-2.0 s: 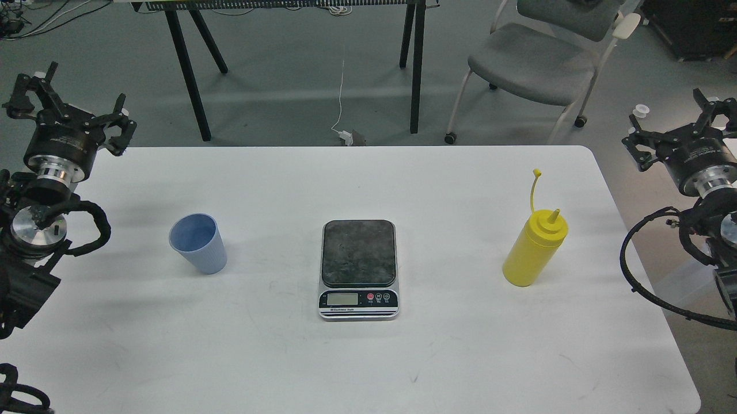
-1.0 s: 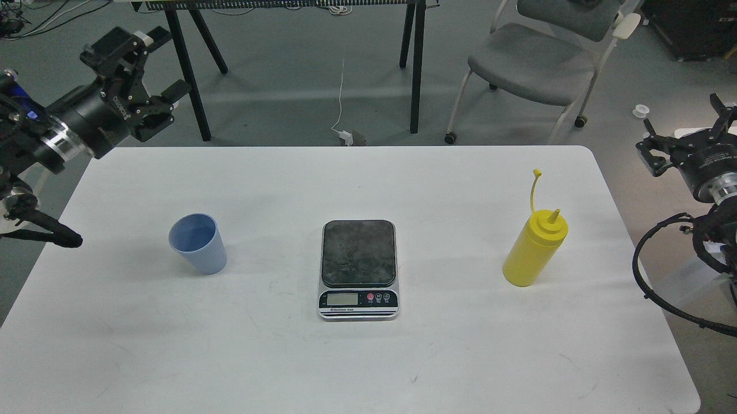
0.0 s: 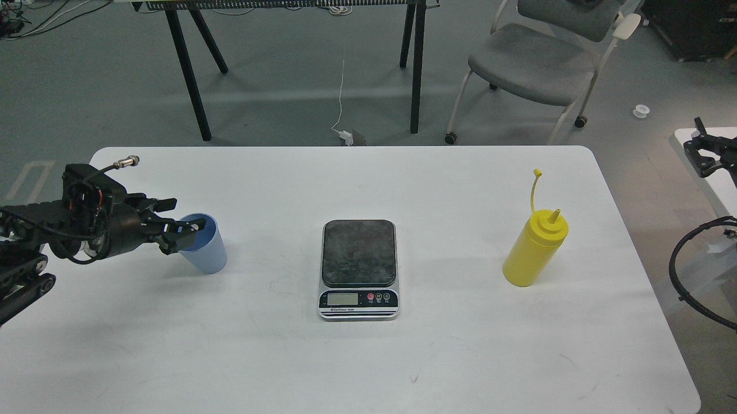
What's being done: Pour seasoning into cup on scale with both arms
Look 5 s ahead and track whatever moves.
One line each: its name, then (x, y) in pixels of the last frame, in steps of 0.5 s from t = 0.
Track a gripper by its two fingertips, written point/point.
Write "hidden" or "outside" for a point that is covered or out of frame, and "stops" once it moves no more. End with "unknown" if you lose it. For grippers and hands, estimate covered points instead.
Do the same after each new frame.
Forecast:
blue plastic cup: (198, 244) (200, 244) (203, 238) (312, 185) (360, 229) (357, 237) stops
robot's left gripper: (202, 222)/(179, 206) (194, 222)/(186, 217) (192, 220)/(191, 219) (313, 155)/(313, 155) (353, 208)/(352, 208) (357, 219)/(347, 208) (381, 184)/(350, 171) outside/(291, 33) outside/(164, 24) (62, 21)/(127, 51) (75, 30)/(137, 61)
robot's right gripper: outside/(702, 115) outside/(694, 110) outside/(695, 116) outside/(733, 117) outside outside outside outside/(718, 149) (701, 230)/(643, 247) (610, 271)/(561, 289) (570, 255)/(523, 270)

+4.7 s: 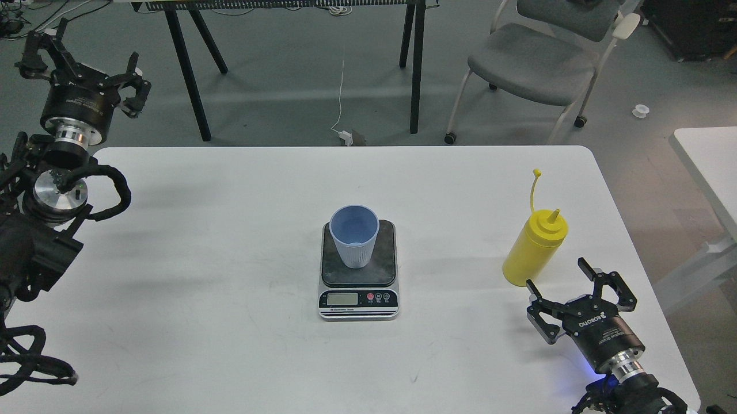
yellow squeeze bottle: (536, 247) (539, 238) (538, 229) (549, 203) (542, 150) (477, 107) (414, 107) (387, 118) (371, 130) (400, 107) (465, 84)
robot's left gripper: (67, 26)/(131, 57) (72, 29)/(135, 59) (61, 26)/(126, 57) (59, 24)/(124, 55) (45, 8)/(114, 41) (41, 9)/(111, 42) (43, 10)/(113, 44) (47, 12)/(116, 45) stops
robot's right gripper: (580, 258)/(532, 277) (571, 246)/(525, 261) (553, 222)/(510, 237) (548, 214)/(524, 220) (581, 132)/(560, 143) (468, 84)/(462, 102) (397, 90)/(406, 98) (366, 118)/(380, 113) (350, 126)/(364, 121) (357, 107)/(370, 108) (470, 57)/(463, 76)

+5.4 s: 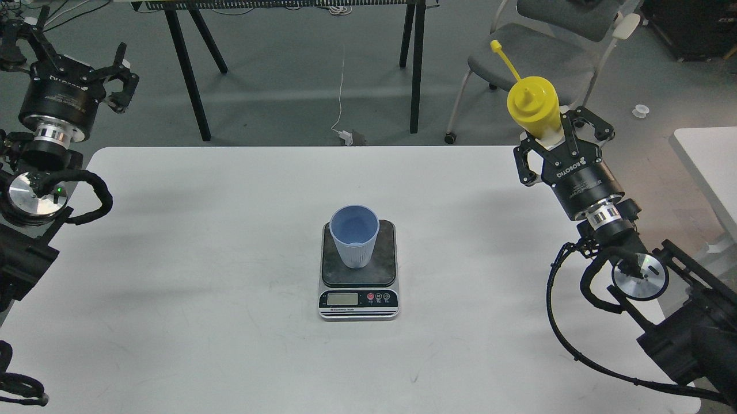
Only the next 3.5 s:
yellow squeeze bottle: (537, 110) (528, 174) (508, 208) (501, 234) (498, 240) (502, 245) stops
robot's left gripper: (49, 13)/(118, 46) (66, 20)/(133, 53) (71, 24)/(136, 56) (72, 23)/(138, 56) (69, 23)/(134, 57) (45, 28)/(114, 63) (50, 38)/(117, 71) (43, 57)/(108, 88)
robot's right gripper: (544, 97)/(524, 110) (534, 180)/(514, 184) (508, 214)/(487, 216) (511, 232)/(480, 236) (514, 240)/(468, 245) (542, 272)/(492, 279) (657, 170)/(595, 195) outside/(670, 79)

